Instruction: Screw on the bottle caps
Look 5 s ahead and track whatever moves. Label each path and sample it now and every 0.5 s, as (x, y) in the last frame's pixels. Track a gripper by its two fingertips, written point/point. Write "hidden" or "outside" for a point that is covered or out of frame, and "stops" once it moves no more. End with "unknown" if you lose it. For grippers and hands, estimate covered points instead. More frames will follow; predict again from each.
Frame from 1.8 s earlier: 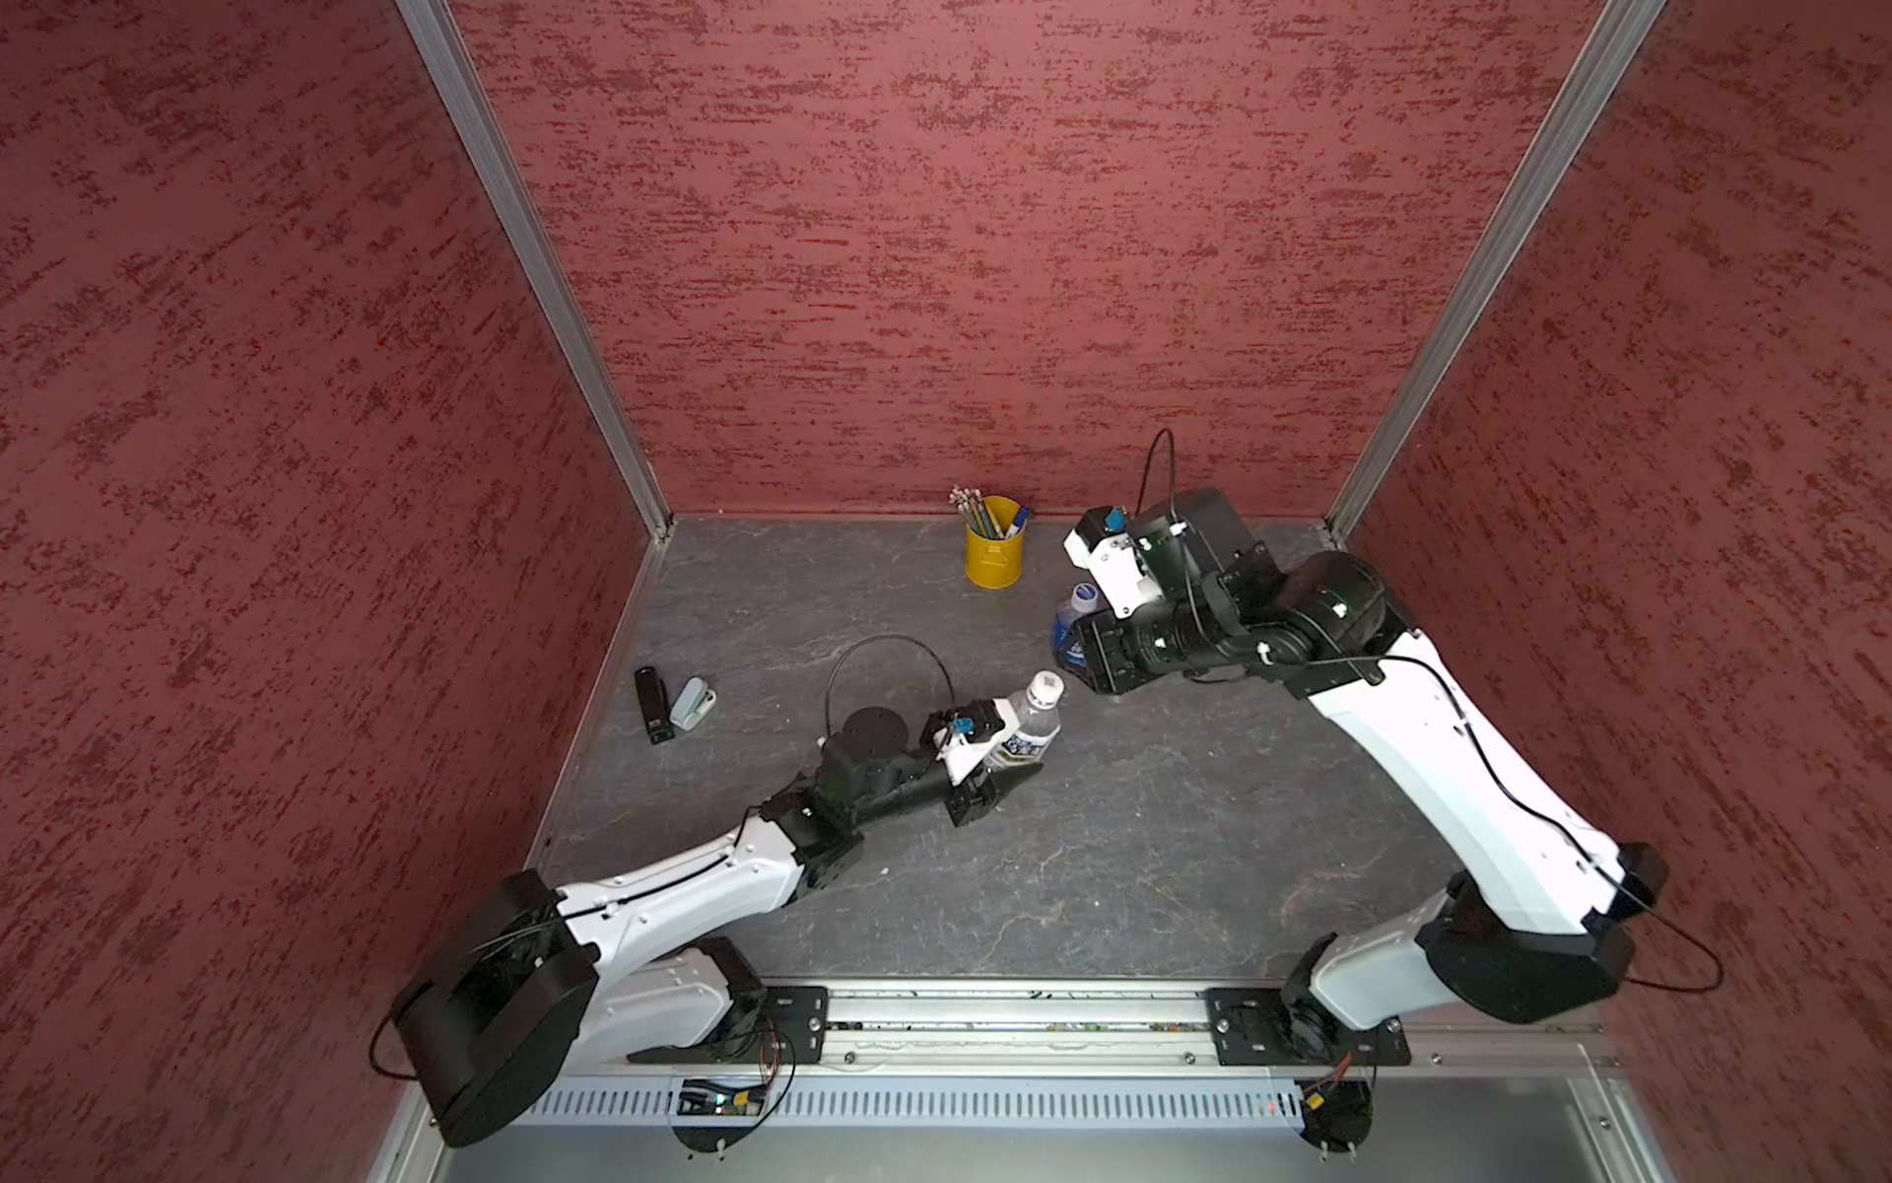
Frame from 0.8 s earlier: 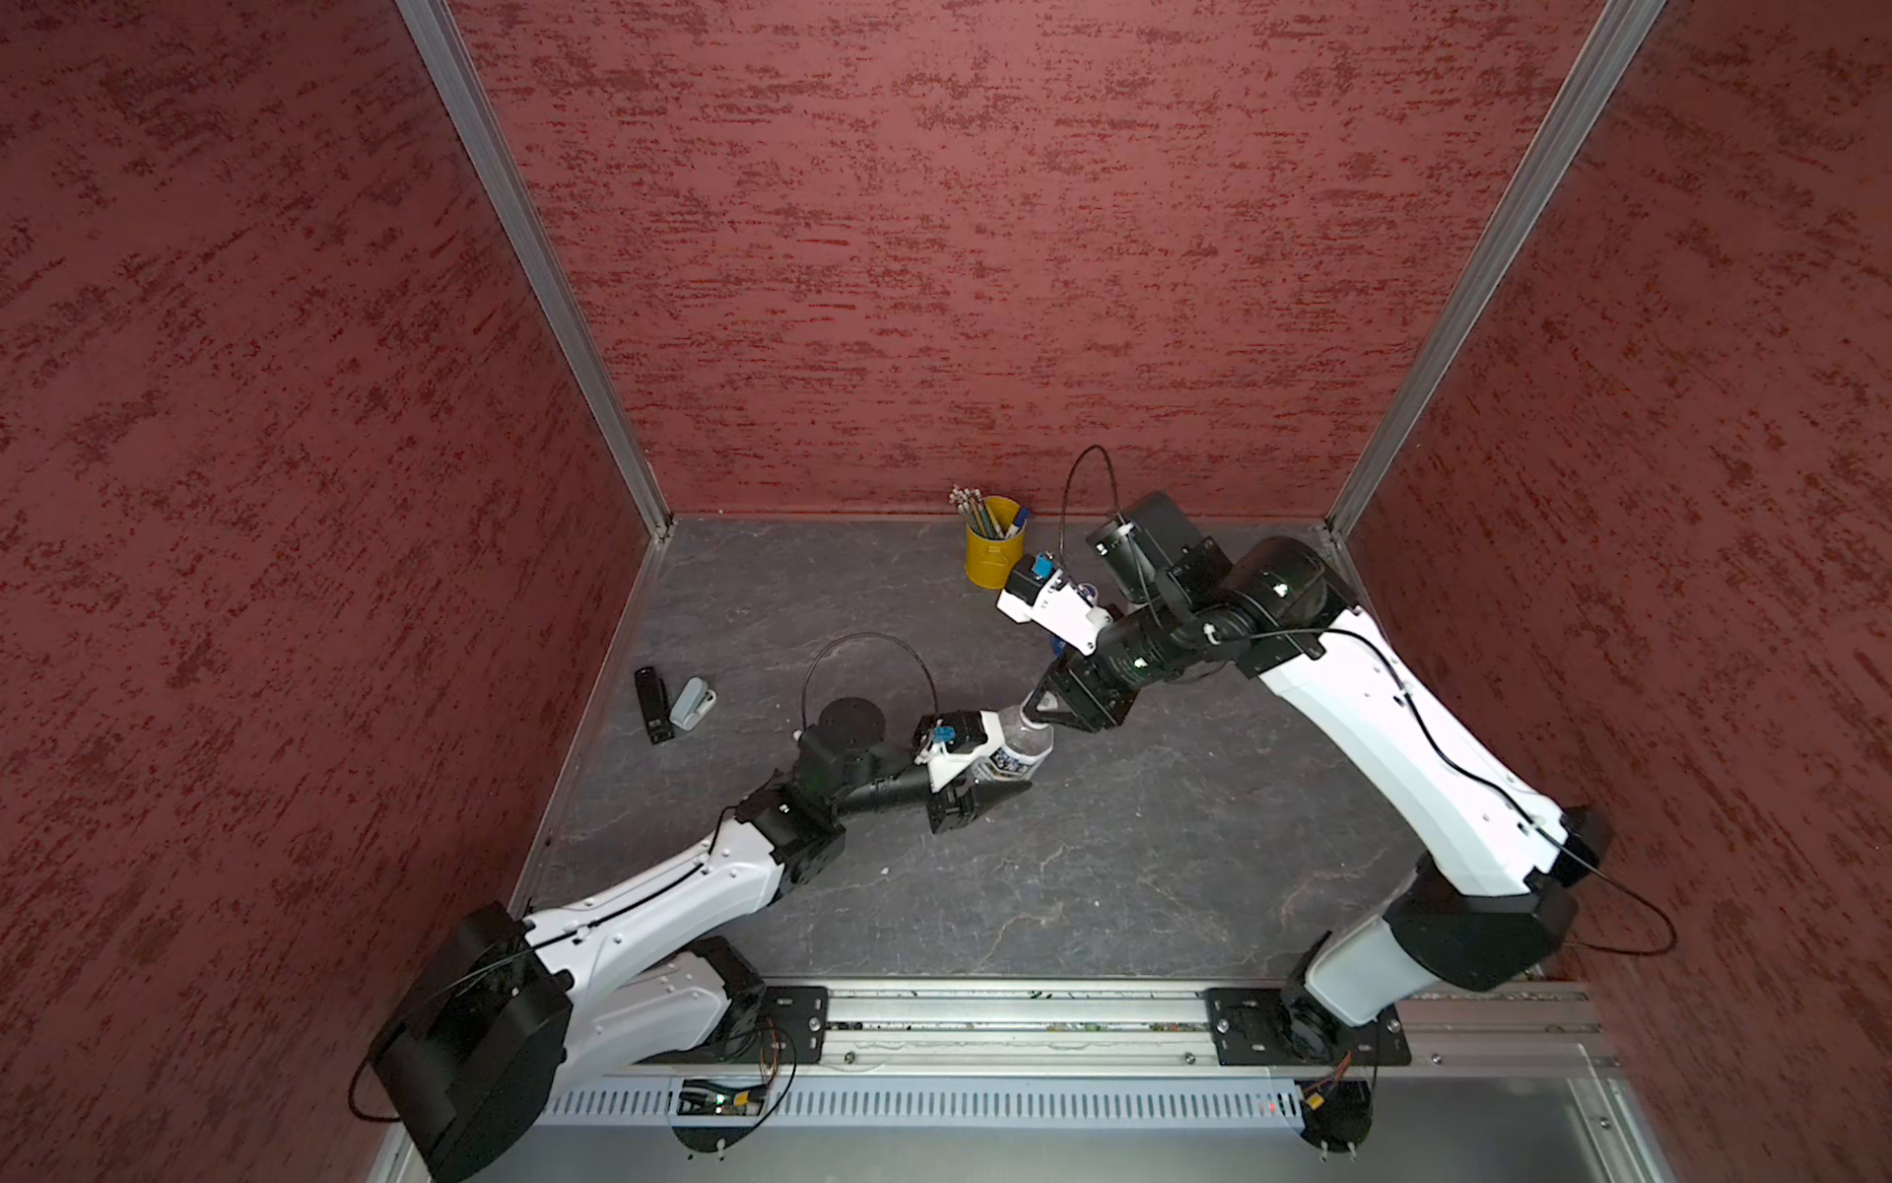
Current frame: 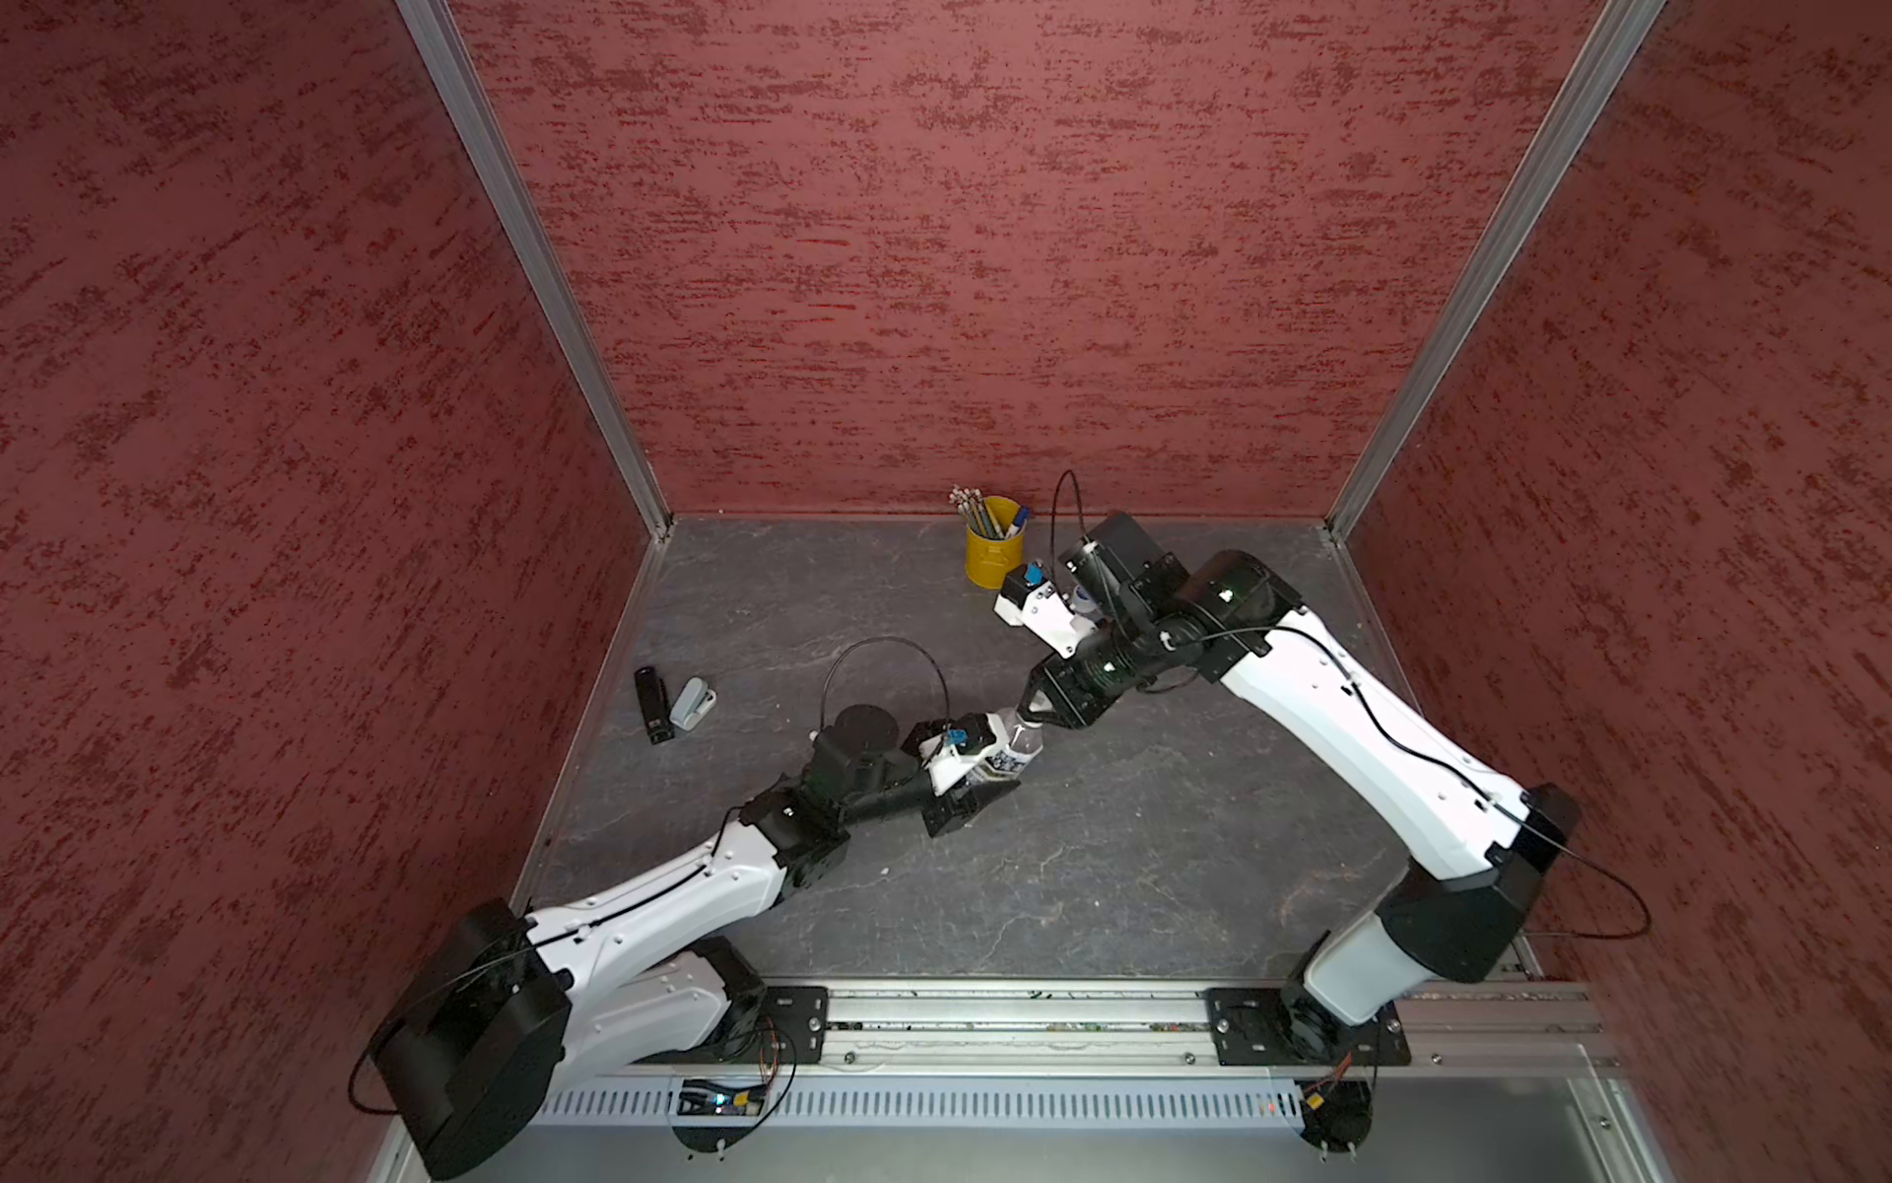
clear plastic bottle with white label: (1002, 754) (999, 745) (996, 742) (1004, 747) (996, 753) (940, 727) (936, 732) (950, 748) (953, 743) (949, 725) (948, 727)
robot's left gripper: (1000, 737)/(1018, 782) (997, 727)/(1019, 770) (996, 727)/(1019, 769) (1008, 723)/(1030, 767) (1000, 728)/(1024, 769) (921, 714)/(953, 743) (939, 736)/(967, 767) (955, 736)/(979, 772) (911, 705)/(969, 754) (803, 682)/(876, 685) (815, 700)/(882, 698)
robot's right gripper: (1025, 713)/(1041, 698) (1021, 691)/(1042, 687) (1010, 692)/(1034, 686) (996, 700)/(1043, 686) (1002, 689)/(1056, 672) (1023, 716)/(1068, 698) (961, 713)/(1005, 692) (931, 688)/(952, 678) (950, 670)/(968, 661) (930, 660)/(948, 652) (923, 674)/(958, 659)

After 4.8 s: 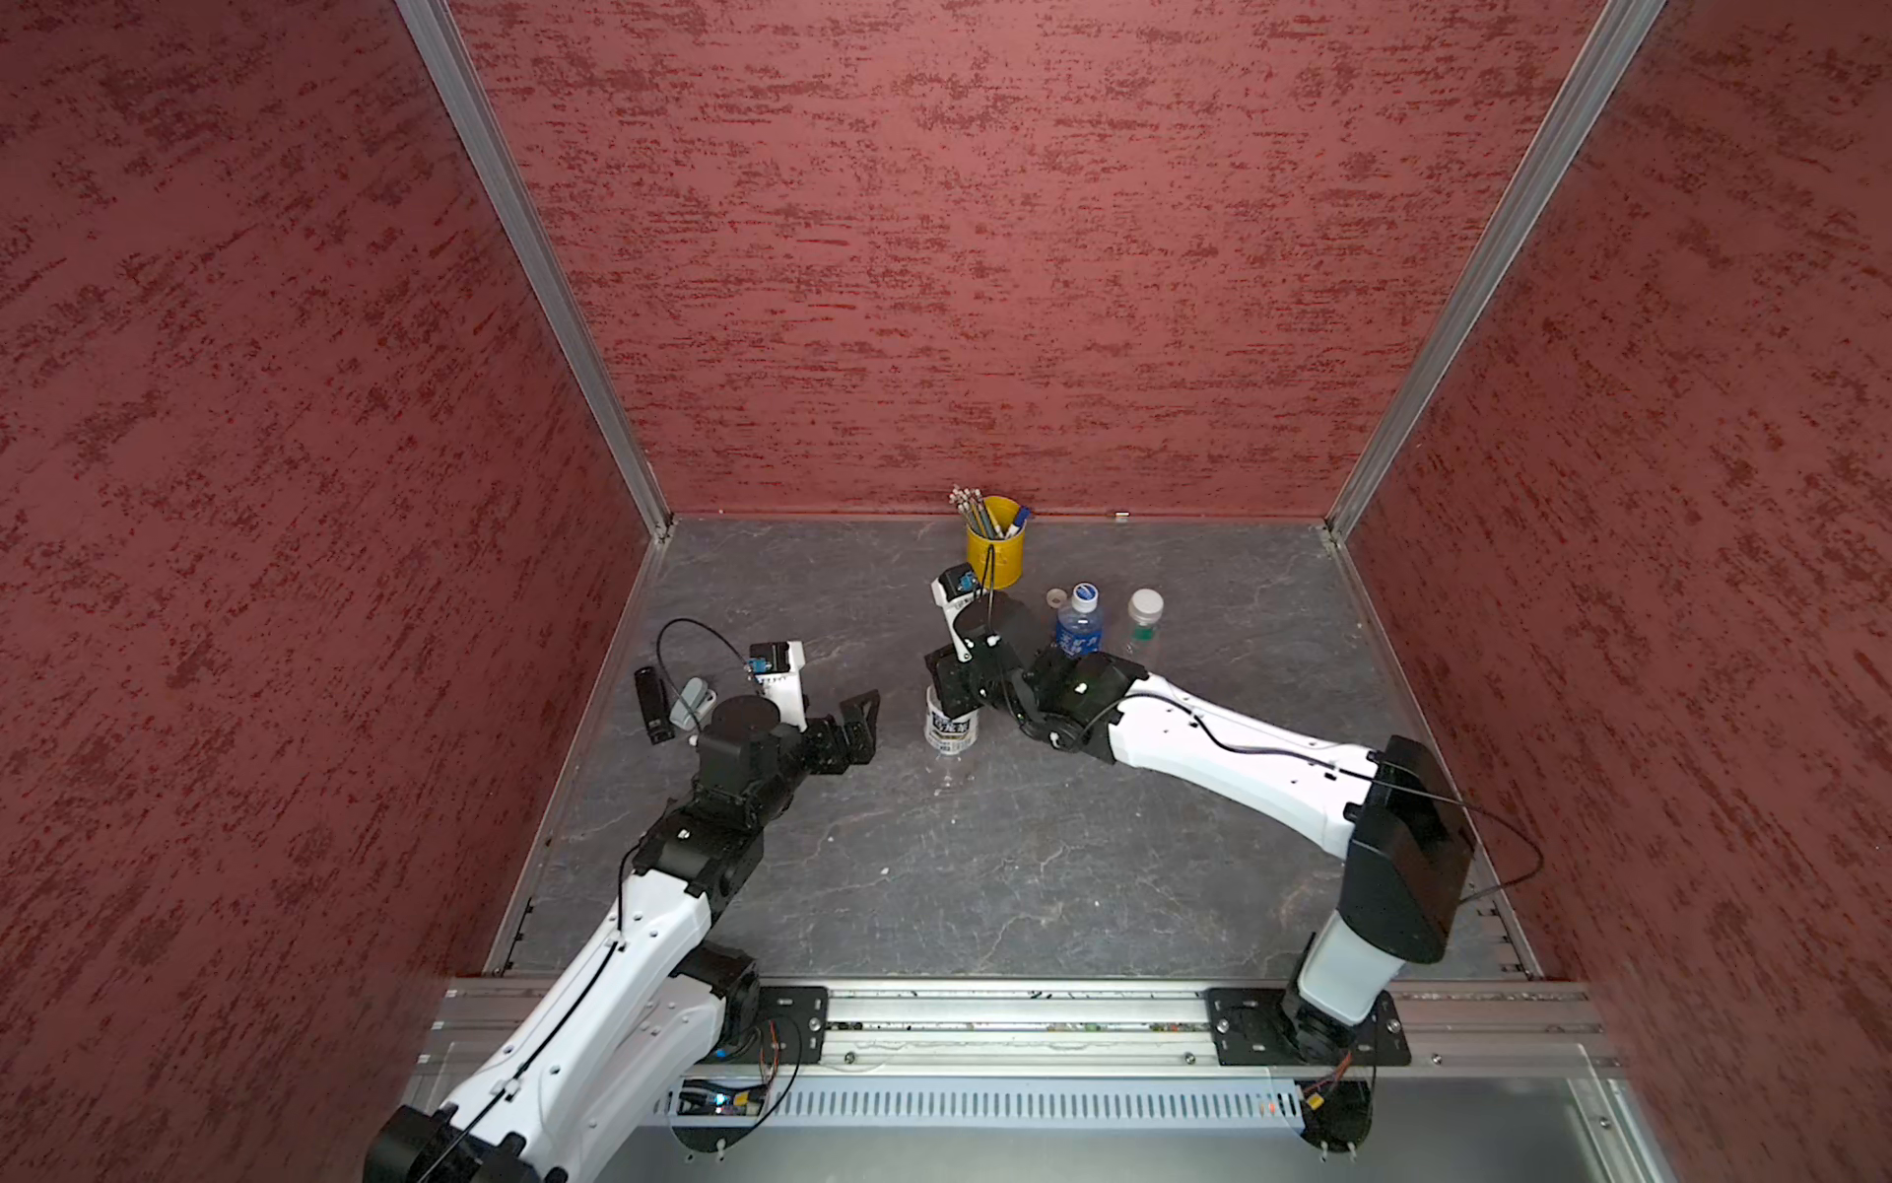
white bottle cap: (1055, 597) (1055, 597) (1055, 597) (1055, 597) (1055, 597) (1055, 597) (1067, 577) (1067, 527) (1003, 555) (954, 617) (945, 626)
robot's left gripper: (807, 698)/(876, 695) (820, 700)/(886, 699) (817, 668)/(881, 665) (837, 664)/(896, 656) (854, 668)/(909, 661) (853, 669)/(908, 663) (851, 671)/(905, 665) (836, 614)/(897, 636) (914, 594)/(956, 684) (920, 601)/(942, 663) (935, 591)/(954, 645)
robot's right gripper: (930, 660)/(950, 653) (921, 683)/(974, 656) (1044, 524)/(1100, 513) (1081, 551)/(1110, 554) (1063, 592)/(1087, 596) (1057, 590)/(1072, 594) (1073, 587)/(1075, 588) (1120, 469)/(1122, 469) (976, 588)/(977, 588) (958, 606)/(958, 606) (946, 619)/(946, 619)

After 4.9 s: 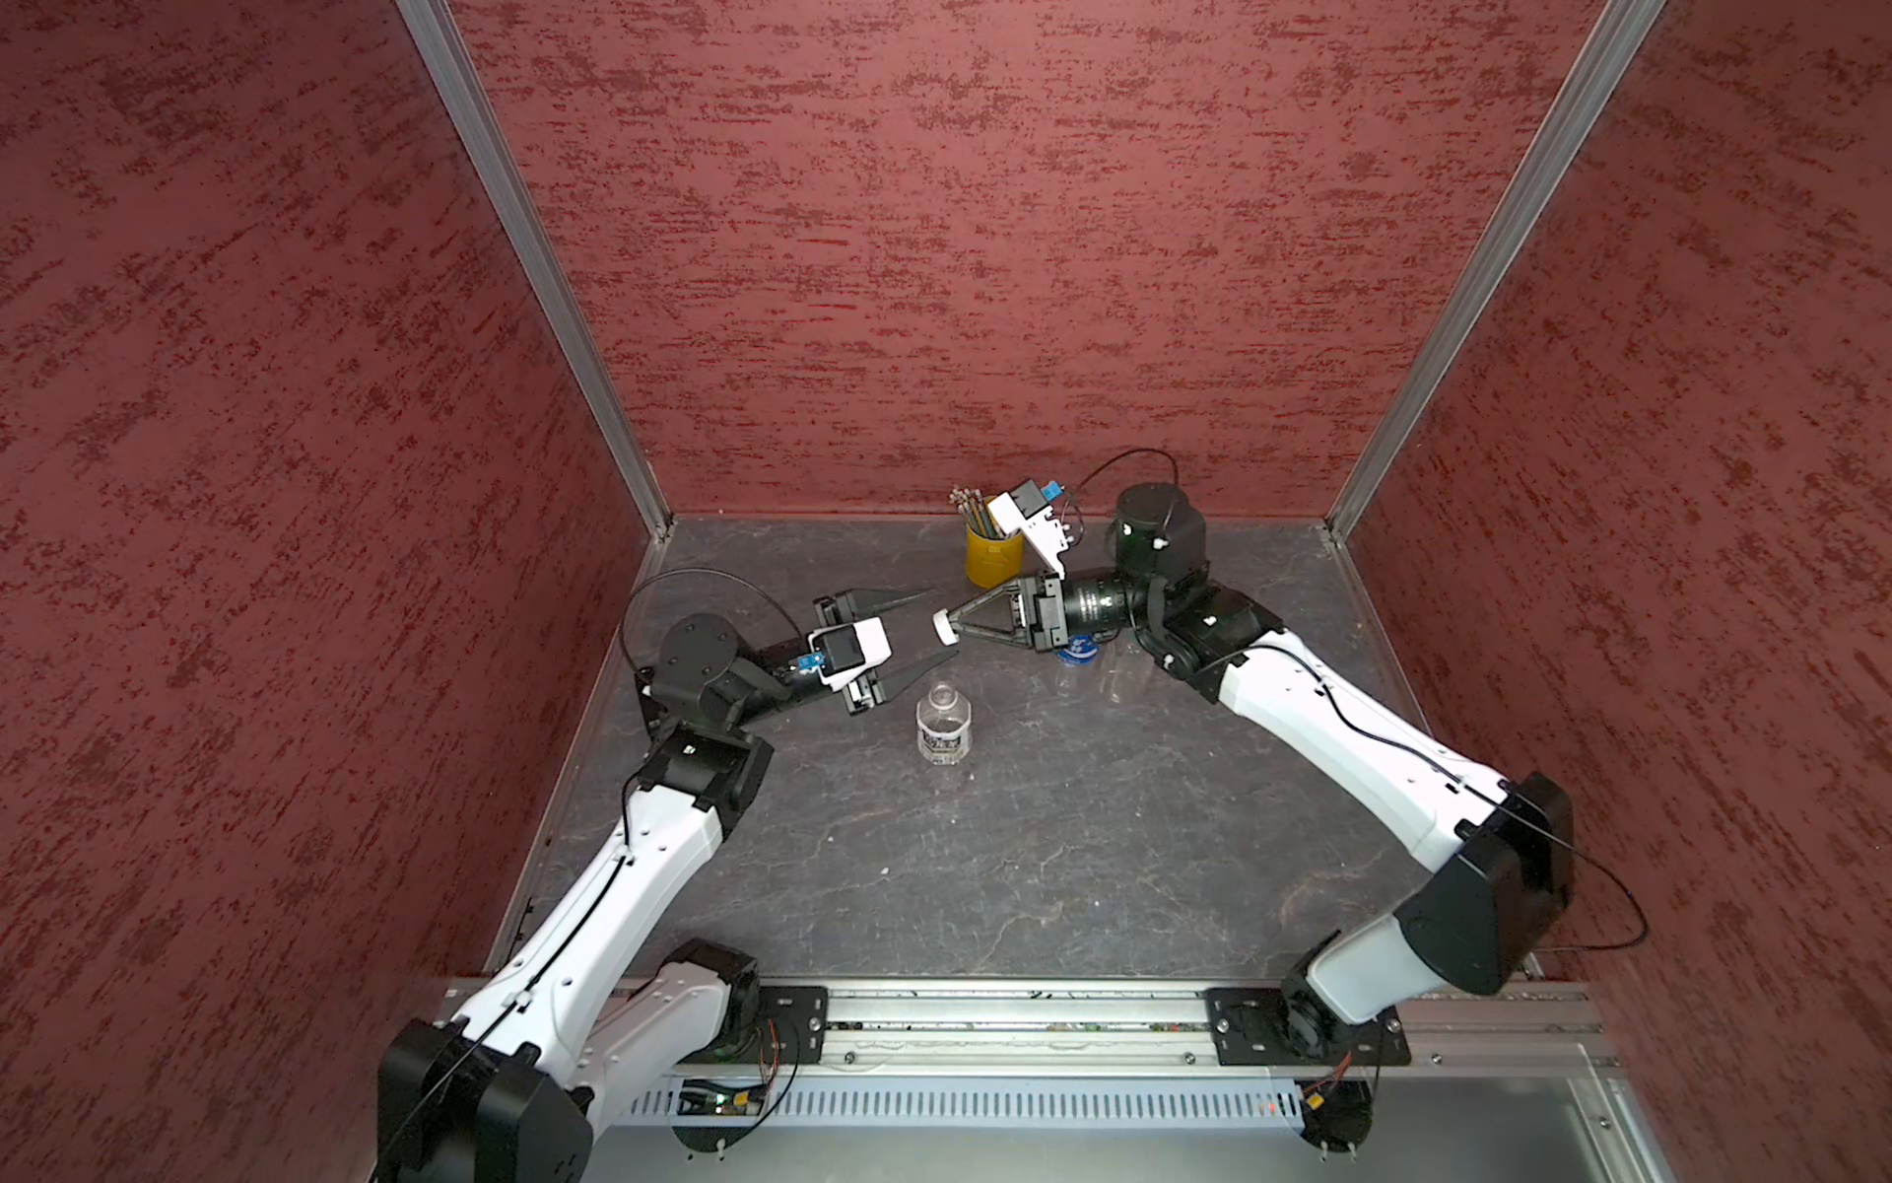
white bottle cap: (946, 627) (942, 621) (936, 631) (925, 654) (934, 692) (940, 683) hidden hidden hidden hidden hidden
robot's left gripper: (935, 592)/(955, 648) (937, 599)/(951, 638) (939, 604)/(950, 636) (924, 637)/(933, 668) (929, 686)/(936, 712) (931, 674)/(938, 697) (937, 673)/(945, 695) (940, 680)/(948, 701) (941, 673)/(950, 694) (933, 678)/(943, 698) (923, 682)/(933, 704)
robot's right gripper: (947, 620)/(947, 620) (944, 612)/(944, 612) (942, 615)/(942, 614) (955, 623)/(972, 616) (977, 756)/(1009, 722) (947, 755)/(986, 697) (932, 750)/(966, 696) (929, 744)/(953, 700) stops

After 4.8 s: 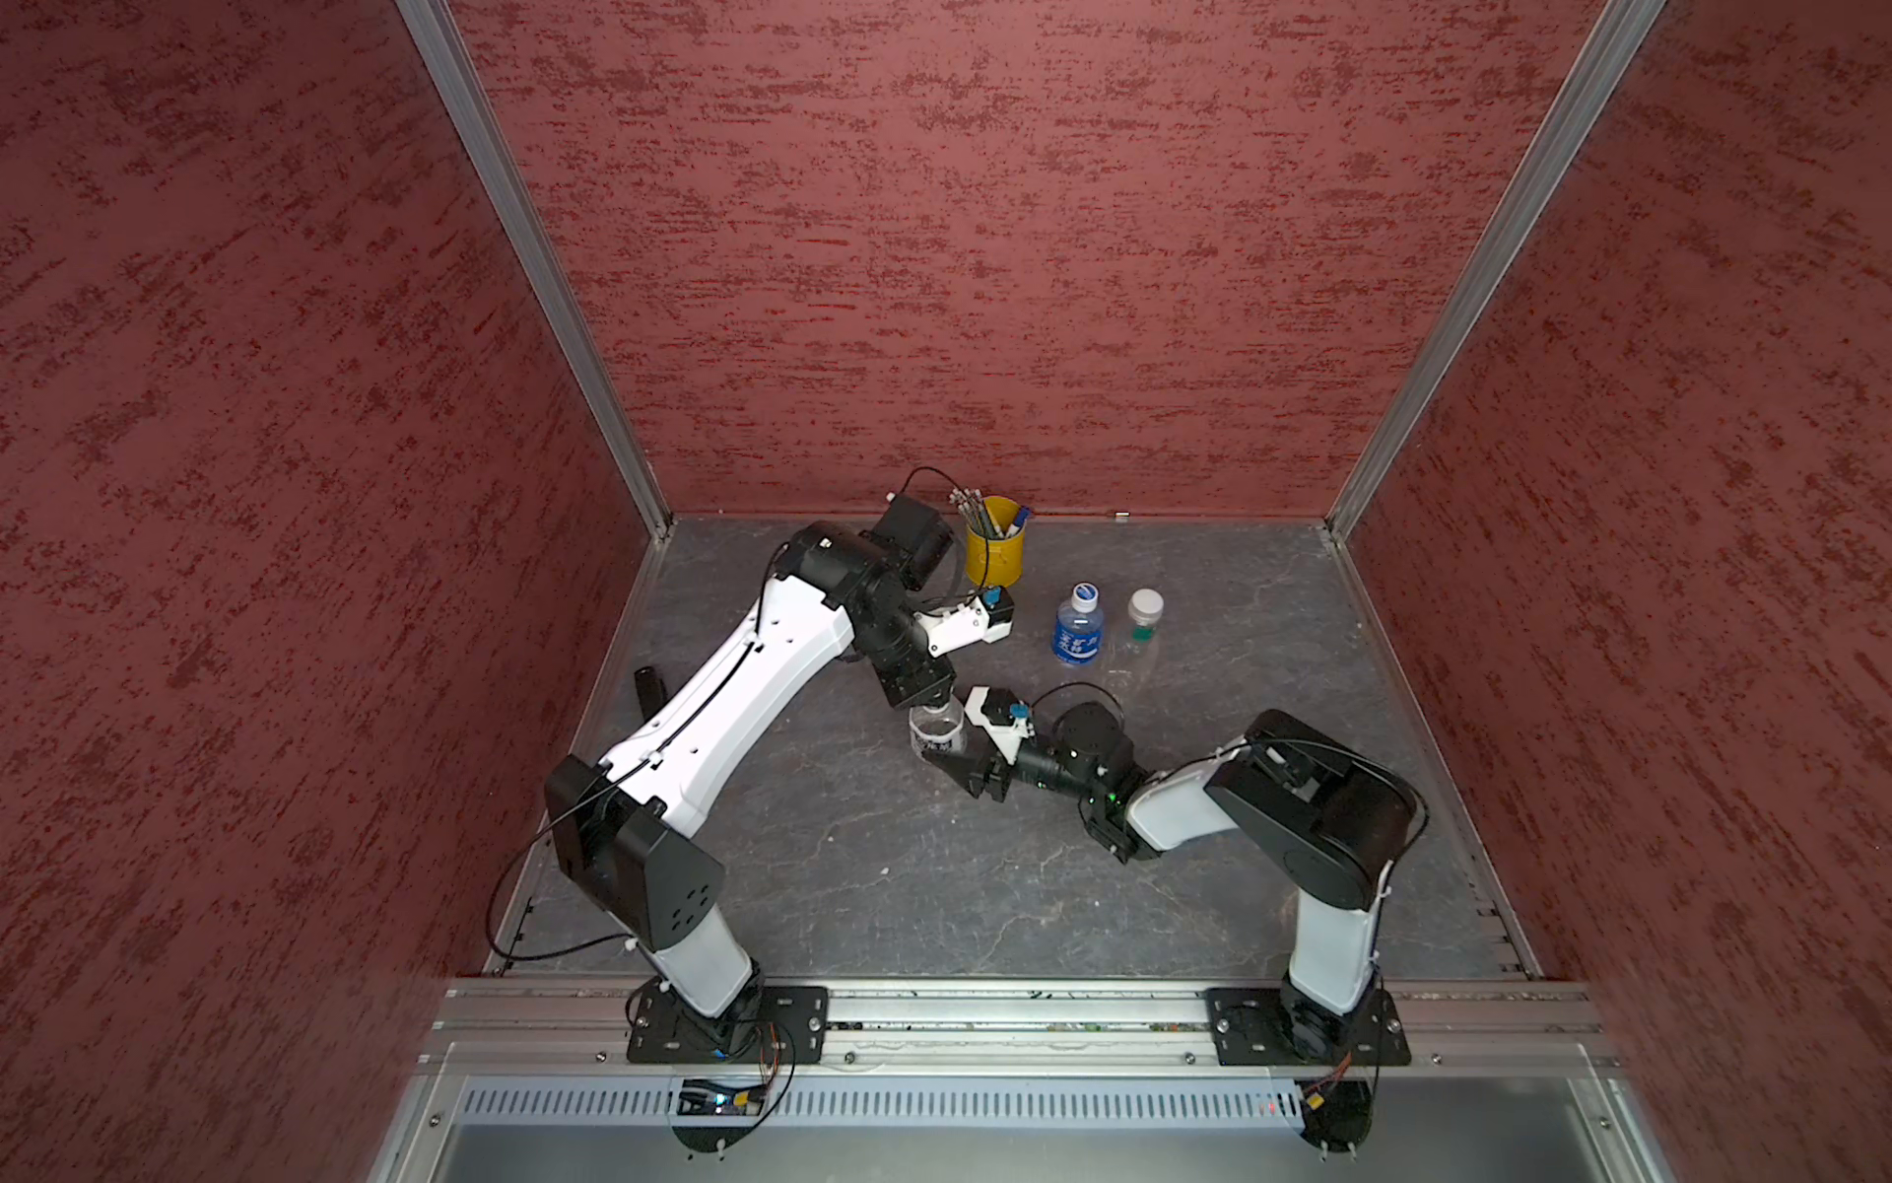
robot's left gripper: (931, 680)/(940, 701) (922, 683)/(932, 704) (907, 697)/(916, 719) (921, 684)/(931, 706) (926, 685)/(935, 706) (926, 683)/(935, 705) (914, 690)/(923, 713) (920, 689)/(930, 713) (917, 690)/(929, 722) (908, 623)/(943, 697) (826, 633)/(899, 675)

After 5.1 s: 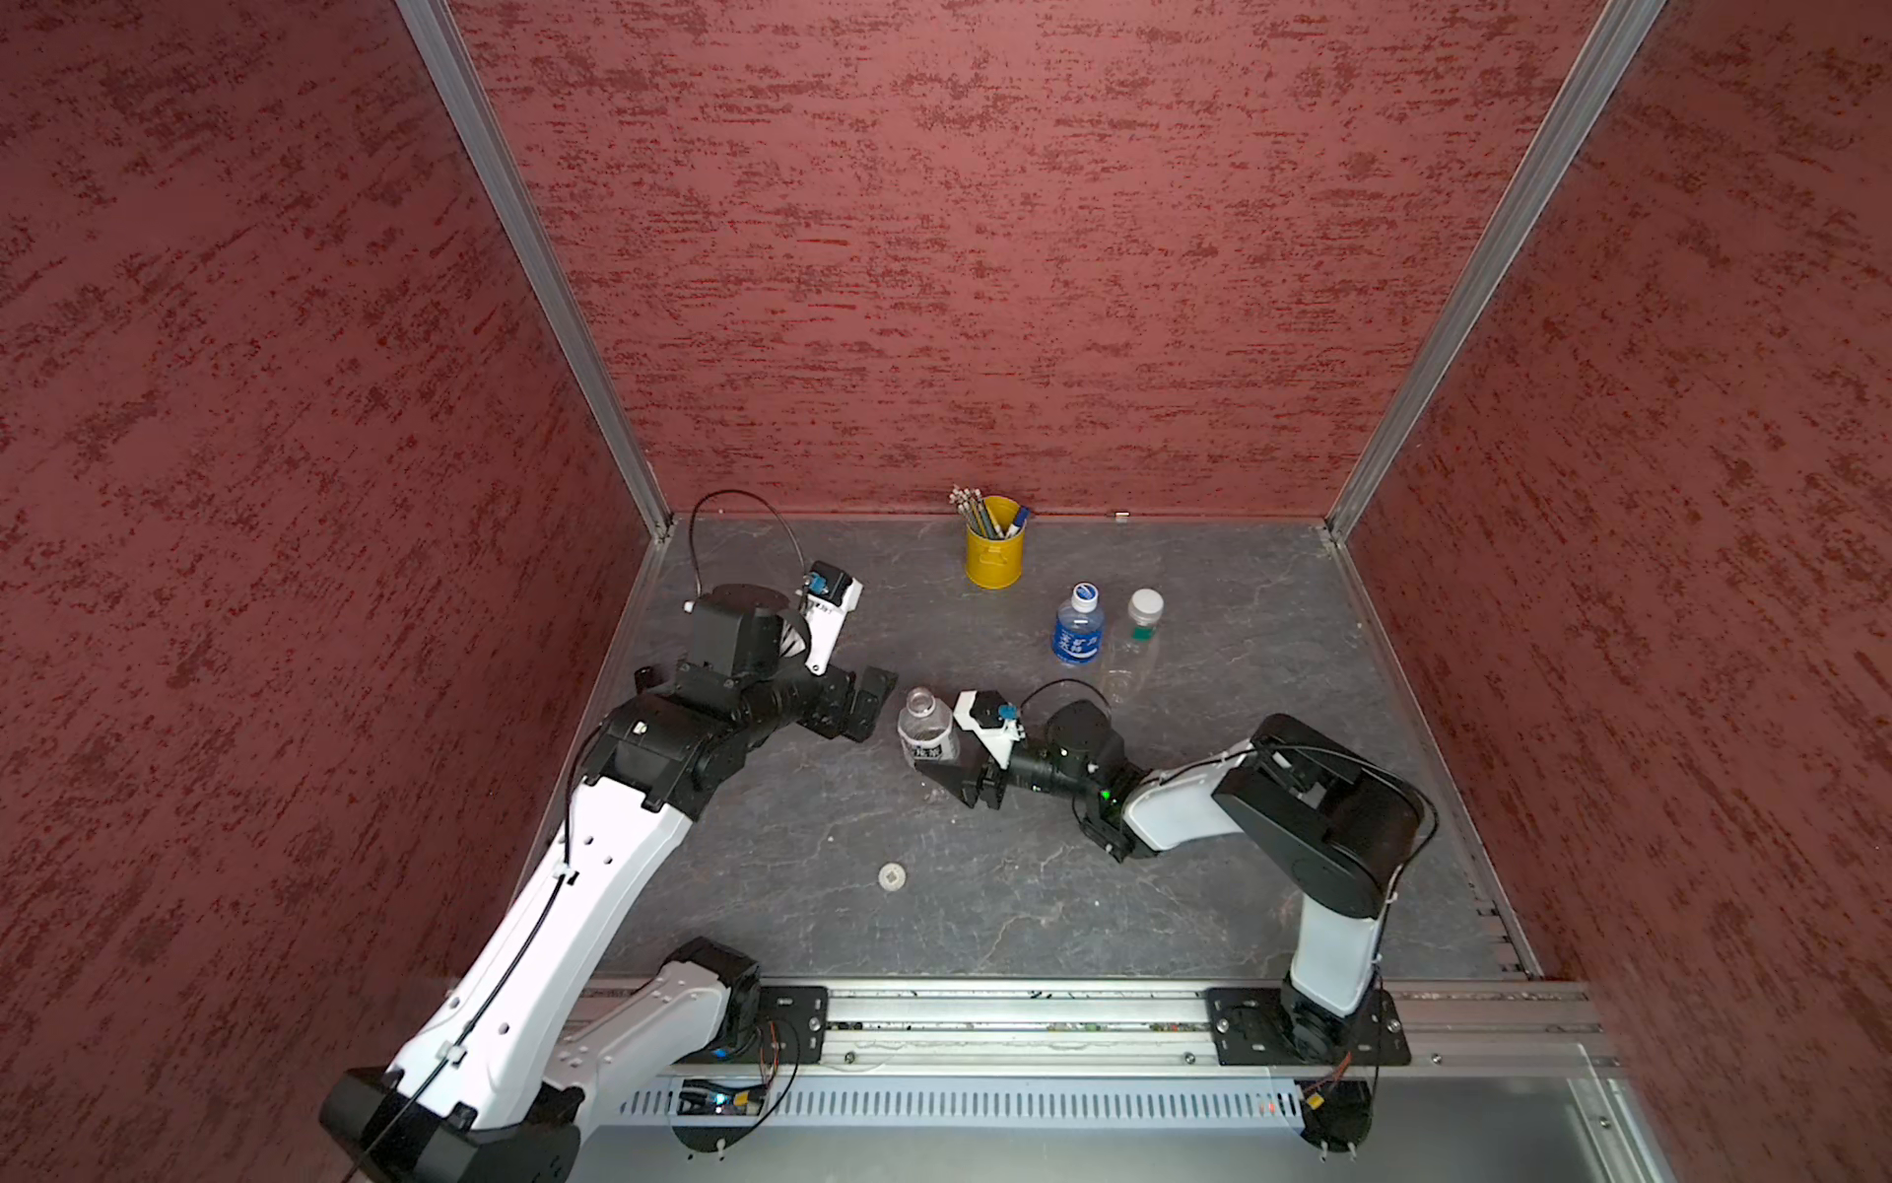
white bottle cap: (890, 872) (890, 872) (890, 872) (890, 872) (890, 872) (888, 866) (887, 819) (902, 654) (970, 609) (983, 620) (988, 621)
robot's left gripper: (818, 644)/(893, 679) (811, 677)/(881, 688) (772, 684)/(837, 673) (829, 785)/(870, 770) (854, 863)/(882, 853) (874, 871)/(888, 867) (859, 832)/(862, 831) (897, 656)/(898, 656) (963, 602)/(964, 604) (975, 608)/(976, 610) (982, 603)/(983, 606)
robot's right gripper: (918, 760)/(939, 712) (943, 760)/(976, 692) (943, 793)/(974, 717) (941, 844)/(976, 764) (981, 800)/(1035, 726) (988, 797)/(1043, 724) (996, 791)/(1053, 717) (1014, 631)/(1053, 599) (964, 635)/(976, 644) (981, 594)/(985, 615) (981, 601)/(983, 617)

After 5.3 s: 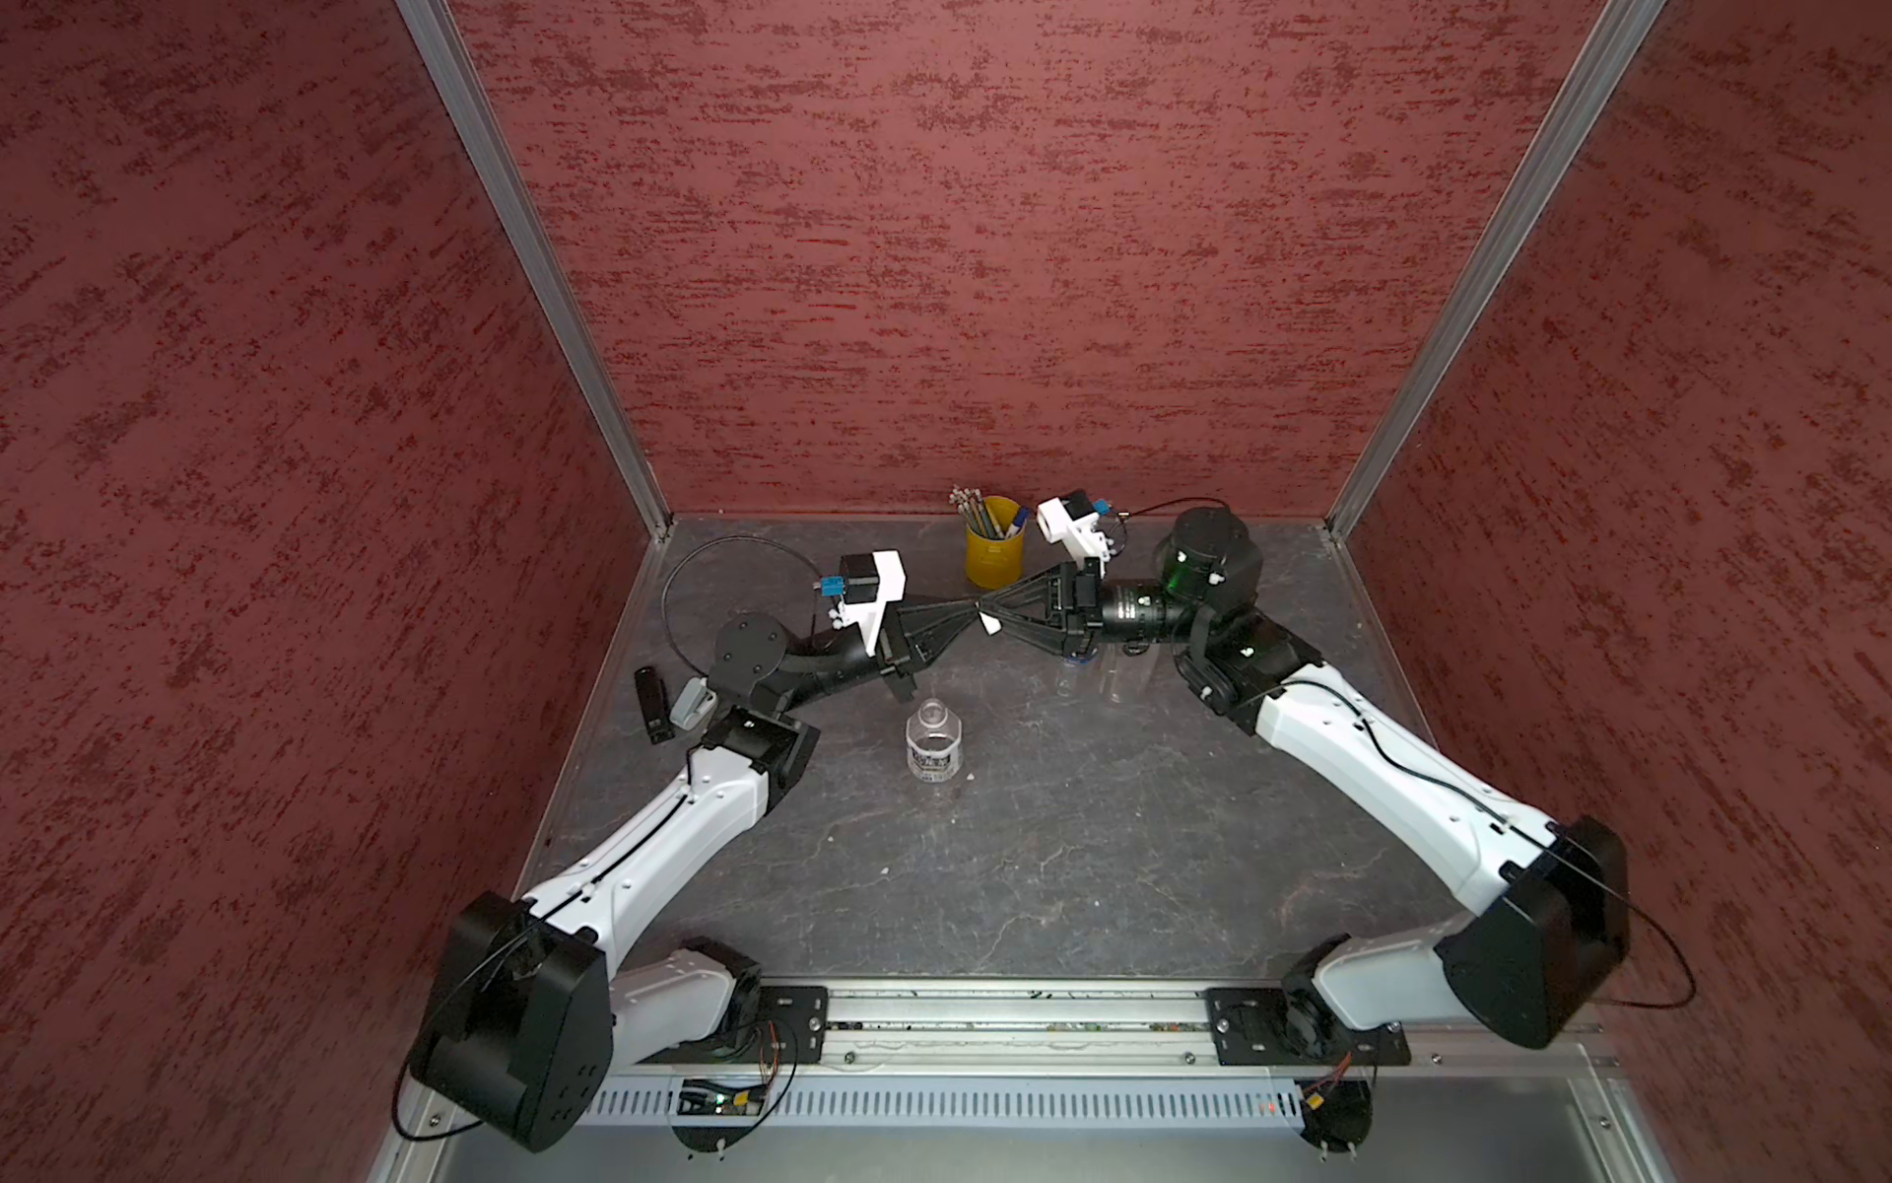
robot's left gripper: (981, 602)/(981, 605) (906, 628)/(947, 690) (892, 721)/(947, 773) (894, 706)/(942, 748) (916, 703)/(955, 749) (930, 712)/(957, 748) (935, 720)/(962, 756) stops
robot's right gripper: (982, 602)/(982, 612) (987, 616)/(995, 621) (936, 689)/(952, 679) (923, 696)/(938, 681) (922, 701)/(938, 686) (928, 701)/(944, 686) (926, 711)/(943, 695) (931, 721)/(952, 701) (926, 724)/(970, 685) (947, 714)/(965, 699) (951, 718)/(961, 709)

